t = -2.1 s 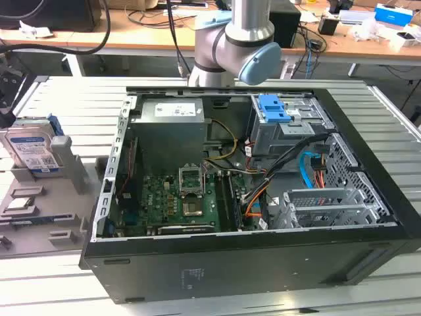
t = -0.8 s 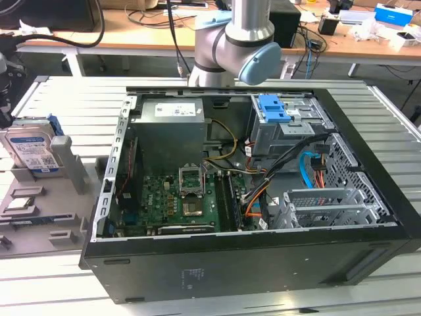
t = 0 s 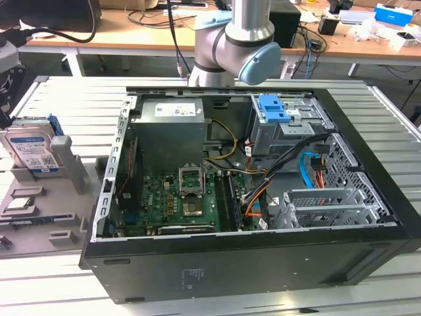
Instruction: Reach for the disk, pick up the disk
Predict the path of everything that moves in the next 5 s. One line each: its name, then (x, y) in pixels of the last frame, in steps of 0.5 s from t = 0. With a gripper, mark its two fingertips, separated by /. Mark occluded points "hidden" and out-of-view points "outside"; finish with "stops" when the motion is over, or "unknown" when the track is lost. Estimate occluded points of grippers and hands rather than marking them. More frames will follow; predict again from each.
black two-finger gripper: (7, 126)/(0, 130) (7, 126)/(0, 132) (7, 126)/(0, 133) (7, 126)/(0, 134) (7, 126)/(0, 135) (7, 126)/(0, 136) (7, 126)/(0, 137) (7, 126)/(0, 138) stops

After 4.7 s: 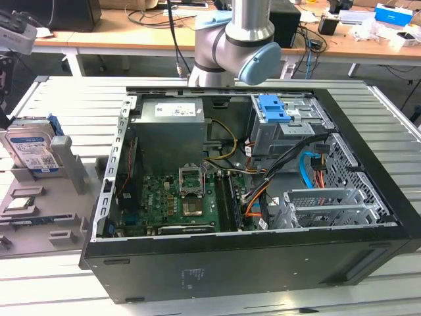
black two-finger gripper: (6, 126)/(0, 141) (6, 126)/(0, 142) (6, 126)/(0, 142) (6, 126)/(0, 143) (6, 126)/(0, 144) (6, 125)/(0, 144) (6, 123)/(0, 142) (7, 118)/(0, 138) (8, 114)/(0, 134) (10, 112)/(0, 132) (13, 108)/(1, 128)

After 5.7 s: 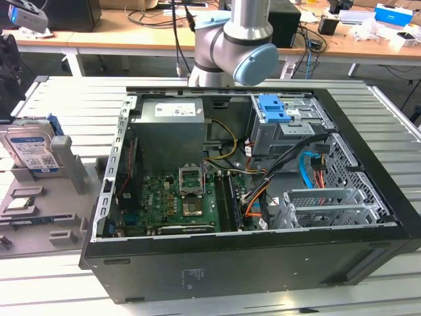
black two-finger gripper: (18, 100)/(4, 121) (18, 101)/(4, 122) (17, 102)/(4, 123) (17, 104)/(4, 124) (18, 106)/(5, 126) (18, 108)/(6, 128) (19, 111)/(7, 130) (20, 114)/(9, 133) (22, 116)/(10, 136) (23, 118)/(11, 138) (22, 121)/(10, 140)

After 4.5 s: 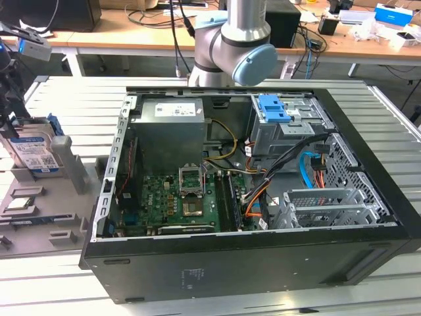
black two-finger gripper: (23, 118)/(11, 138) (22, 121)/(10, 140) (22, 124)/(10, 143) (22, 126)/(11, 146) (21, 130)/(12, 145) (19, 133)/(14, 143) (19, 134)/(14, 143) (19, 134)/(14, 143) (19, 134)/(14, 143) (18, 133)/(14, 142) (17, 131)/(13, 140)

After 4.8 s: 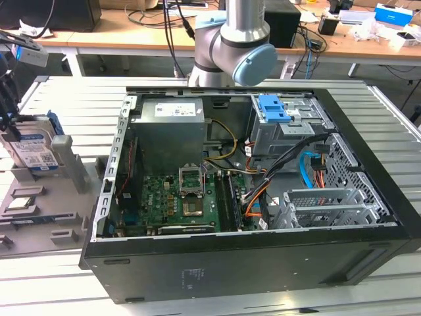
hard disk in blue caddy: (34, 145) (33, 143) (32, 140) (31, 137) (30, 134) (28, 129) (26, 124) (23, 119) (21, 114) (19, 109) (17, 104)
black two-finger gripper: (18, 132)/(13, 141) (16, 129)/(12, 138) (15, 126)/(10, 135) (13, 123)/(9, 132) (11, 119)/(6, 129) (8, 114)/(4, 123) (5, 108)/(1, 117) (2, 103)/(0, 112) (0, 97)/(0, 106) (0, 91)/(0, 100) (0, 85)/(0, 94)

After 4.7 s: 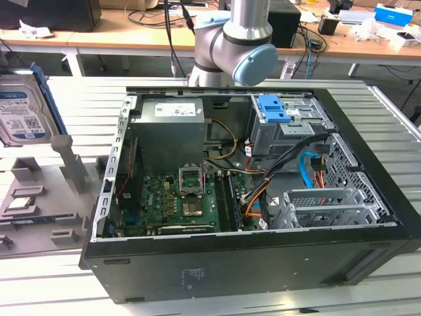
hard disk in blue caddy: (18, 107) (16, 102) (13, 97) (11, 91) (8, 83) (5, 75) (3, 71) (0, 62) (0, 55) (0, 49) (0, 45)
black two-finger gripper: (0, 89)/(0, 98) (0, 83)/(0, 92) (0, 77)/(0, 86) (0, 70)/(0, 80) (0, 61)/(0, 70) (0, 51)/(0, 61) (0, 46)/(0, 55) (0, 36)/(0, 45) outside outside outside

